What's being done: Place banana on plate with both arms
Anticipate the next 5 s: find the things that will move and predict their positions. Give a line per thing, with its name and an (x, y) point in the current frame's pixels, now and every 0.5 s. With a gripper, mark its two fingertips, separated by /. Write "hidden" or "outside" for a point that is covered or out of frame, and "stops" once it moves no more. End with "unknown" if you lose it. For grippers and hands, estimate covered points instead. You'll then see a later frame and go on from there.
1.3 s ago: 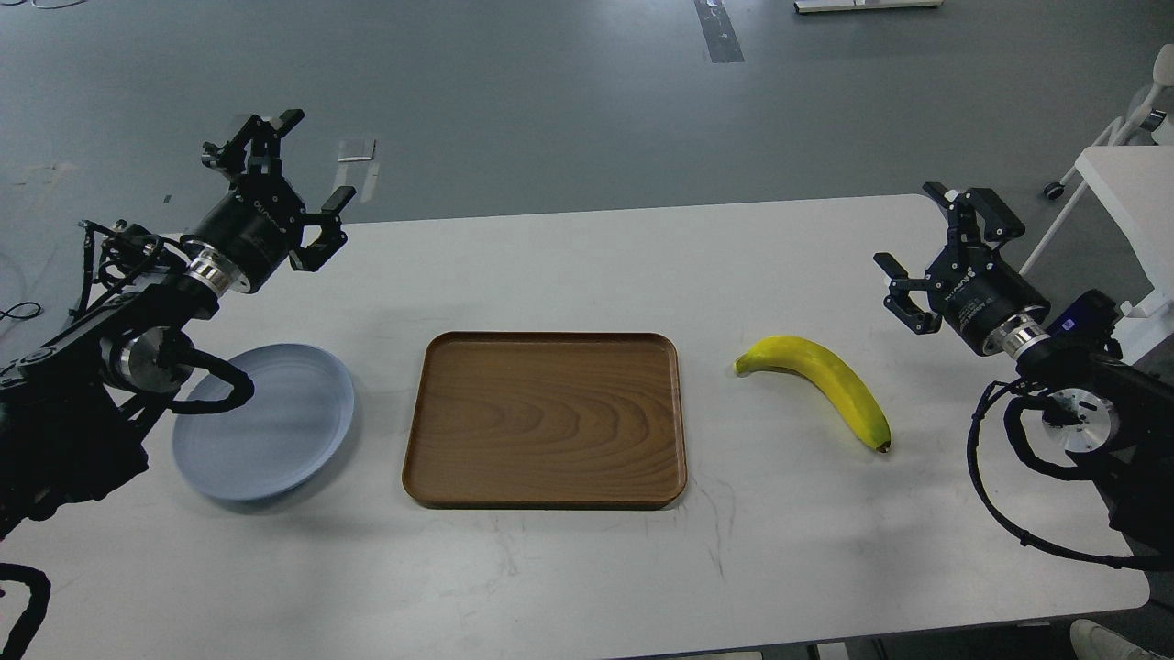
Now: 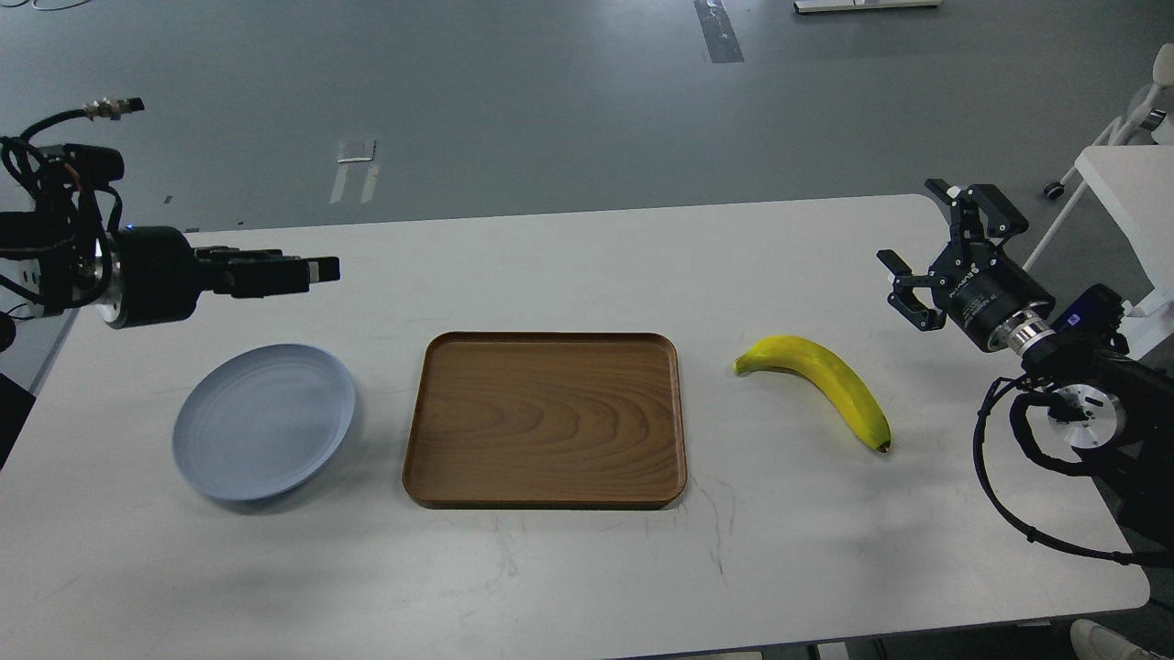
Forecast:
light blue plate: (264, 422) (264, 422) (264, 422) (274, 418) (281, 379) (440, 316) (557, 359) (587, 401) stops
robot's left gripper: (332, 283)/(278, 272) (202, 390)/(137, 379) (208, 418)/(176, 417) (208, 406)/(208, 406) (209, 359)/(209, 359) (383, 244)/(383, 244) (539, 332)/(539, 332) (529, 356)/(529, 356) (557, 336)/(505, 328) (317, 77)/(340, 153) (226, 140)/(275, 209)
robot's right gripper: (939, 180)/(890, 246) (937, 183)/(888, 248) (938, 186)/(890, 252) (939, 188)/(891, 253) (939, 188)/(891, 253) (957, 181)/(908, 247) (1002, 189)/(952, 255) (1003, 193)/(953, 259) (1004, 197)/(955, 262) (996, 199)/(948, 264) (960, 211)/(954, 276)

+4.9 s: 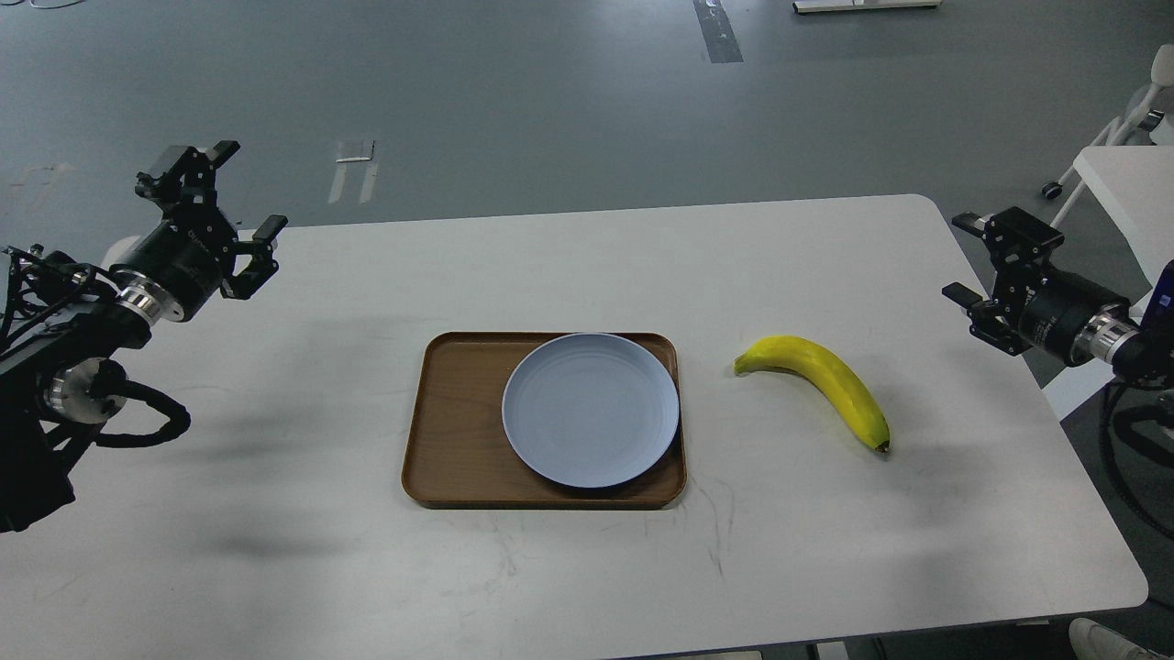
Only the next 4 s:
yellow banana: (824, 379) (824, 379) (824, 379) (820, 367) (812, 343) (694, 319) (591, 361) (586, 381) (600, 372)
robot's left gripper: (222, 140)/(272, 208) (223, 132)/(273, 200) (217, 130)/(267, 200) (203, 126)/(255, 195) (198, 125)/(250, 195) (181, 116)/(235, 187) stops
robot's right gripper: (967, 217)/(949, 283) (834, 264)/(880, 283) (813, 372)/(866, 350) (823, 379)/(840, 369) (827, 365)/(827, 365) (696, 286)/(696, 286) (592, 371)/(592, 371) (573, 384)/(622, 350) (699, 119)/(729, 167)

